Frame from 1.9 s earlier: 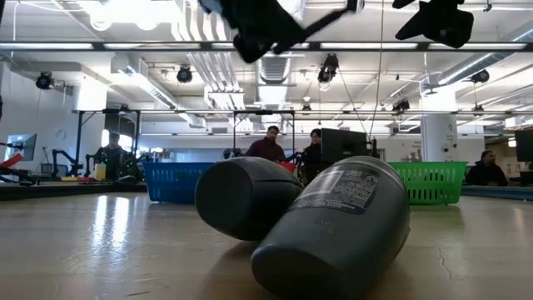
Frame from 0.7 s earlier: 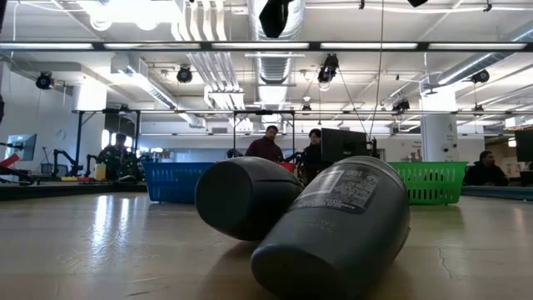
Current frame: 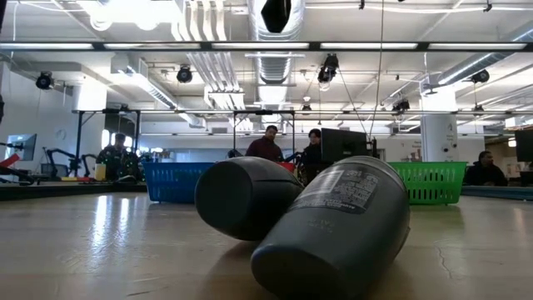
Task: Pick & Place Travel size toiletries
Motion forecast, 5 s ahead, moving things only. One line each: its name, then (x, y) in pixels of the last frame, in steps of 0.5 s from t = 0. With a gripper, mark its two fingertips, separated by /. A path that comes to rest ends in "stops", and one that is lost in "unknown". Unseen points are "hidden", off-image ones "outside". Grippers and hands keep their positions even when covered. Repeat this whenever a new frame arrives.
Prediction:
dark gray travel bottle: (252, 198) (252, 198) (252, 198) (252, 198) (252, 198) (252, 198) (252, 198) (252, 198) (252, 198) (252, 198) (235, 198)
blue disposable razor: hidden hidden hidden (349, 22) (342, 96) hidden hidden hidden hidden hidden hidden
robot's left gripper: outside outside outside (328, 13)/outside (282, 72)/(290, 51) (231, 85)/(235, 69) (222, 93)/(222, 74) (224, 76)/(229, 44) (226, 126)/(253, 98) (252, 176)/(304, 157) (217, 216)/(276, 211)
robot's right gripper: outside outside outside outside (336, 86)/(338, 89) (334, 158)/(336, 160) (328, 158)/(341, 167) (357, 112)/(374, 127) (410, 80)/(427, 105) (467, 73)/(481, 102) (478, 73)/(490, 100)

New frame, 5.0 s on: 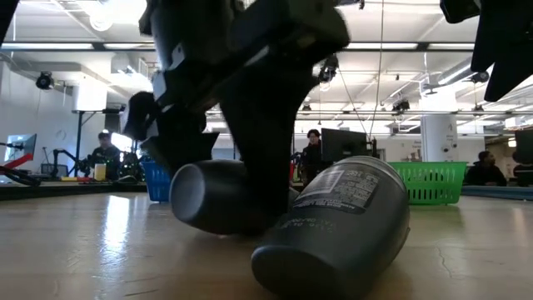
dark gray travel bottle: (235, 198) (232, 198) (250, 131) (281, 36) (304, 22) (323, 19) (336, 16) (339, 17) (343, 18) (369, 48) (403, 87)
robot's left gripper: (217, 216)/(276, 211) (214, 226)/(240, 231) (228, 182)/(249, 177) (268, 64)/(285, 43) (291, 51)/(301, 39) (315, 43)/(328, 32) (326, 34)/(340, 23) (329, 32)/(344, 21) (331, 30)/(347, 19) (307, 46)/(321, 38) (256, 64)/(262, 63)
robot's right gripper: (478, 73)/(490, 100) (478, 59)/(491, 93) outside/(520, 54) outside/(433, 46) outside/(380, 42) outside/(375, 46) outside/(366, 33) outside/(363, 28) outside/(358, 19) (359, 27)/(367, 46) (408, 75)/(417, 83)

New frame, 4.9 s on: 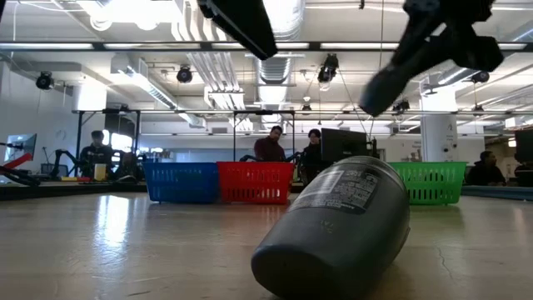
dark gray travel bottle: (395, 78) (424, 118) (412, 139) (409, 157) (408, 173) stops
gray deodorant stick: (335, 227) (335, 227) (335, 227) (335, 227) (335, 227) (335, 227) (324, 227) (314, 227) (285, 224) (256, 222) (227, 219)
robot's left gripper: (265, 57)/(273, 55) (211, 126)/(207, 122) (183, 122)/(176, 102) (180, 119)/(174, 97) (186, 117)/(180, 93) (234, 105)/(243, 69) (278, 155)/(334, 121) (278, 205)/(371, 192) (266, 221)/(350, 219) (225, 236)/(311, 240) (174, 246)/(264, 258)
robot's right gripper: (393, 64)/(402, 75) (428, 110)/(437, 114) (410, 122)/(420, 128) (403, 140)/(417, 149) (386, 132)/(407, 142) (422, 93)/(448, 109) (466, 83)/(496, 103) (476, 88)/(507, 106) (473, 87)/(505, 105) (472, 87)/(503, 105) (465, 81)/(496, 104)

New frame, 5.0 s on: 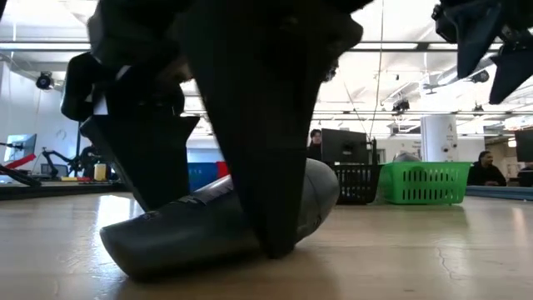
gray deodorant stick: (227, 219) (252, 202) (278, 184) (310, 82) (343, 23) (352, 20) (355, 27) (358, 33) (374, 20) (387, 7) (408, 37)
robot's left gripper: (174, 246)/(264, 258) (194, 257)/(230, 281) (245, 213)/(270, 228) (272, 120)/(296, 115) (311, 54)/(334, 38) (335, 58)/(357, 45) (327, 64)/(347, 52) (328, 69)/(347, 57) (356, 49)/(380, 30) (361, 31)/(387, 12) (360, 29)/(386, 10)
robot's right gripper: (465, 81)/(496, 104) (453, 53)/(478, 89) (460, 47)/(485, 97) (456, 47)/(483, 97) outside/(432, 49) outside/(414, 43) outside/(428, 53) outside/(423, 30) outside/(411, 36) outside/(414, 42) outside/(410, 31)

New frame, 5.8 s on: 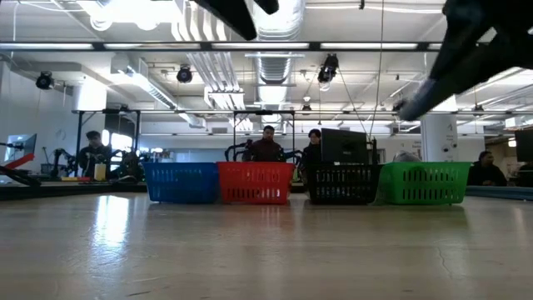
gray deodorant stick: (441, 83) (437, 109) (432, 138) (427, 158) stops
robot's left gripper: (253, 38)/(274, 16) (221, 76)/(227, 59) (197, 62)/(199, 36) (178, 60)/(184, 37) (177, 26)/outside (157, 44)/(159, 22) (146, 31)/(133, 3) (136, 58)/(123, 34) (137, 77)/(126, 53) stops
robot's right gripper: (432, 73)/(449, 89) (429, 119)/(449, 124) (415, 138)/(436, 140) (409, 144)/(437, 144) (387, 83)/(406, 98) (402, 2)/(407, 34) (434, 6)/(429, 37) (442, 27)/(429, 56) (430, 26)/(416, 56) (433, 20)/(415, 58) outside/(431, 22)

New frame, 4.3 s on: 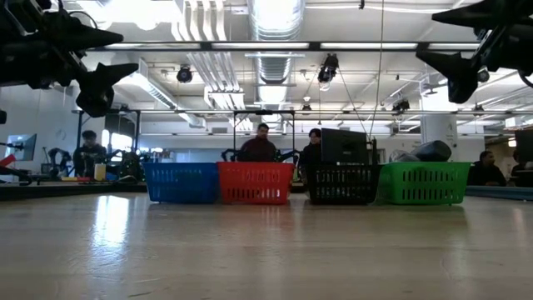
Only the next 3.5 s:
robot's right gripper: (429, 23)/(415, 55) (453, 2)/(421, 42) (476, 1)/(427, 36) (472, 30)/(428, 57) (469, 31)/(430, 59) stops

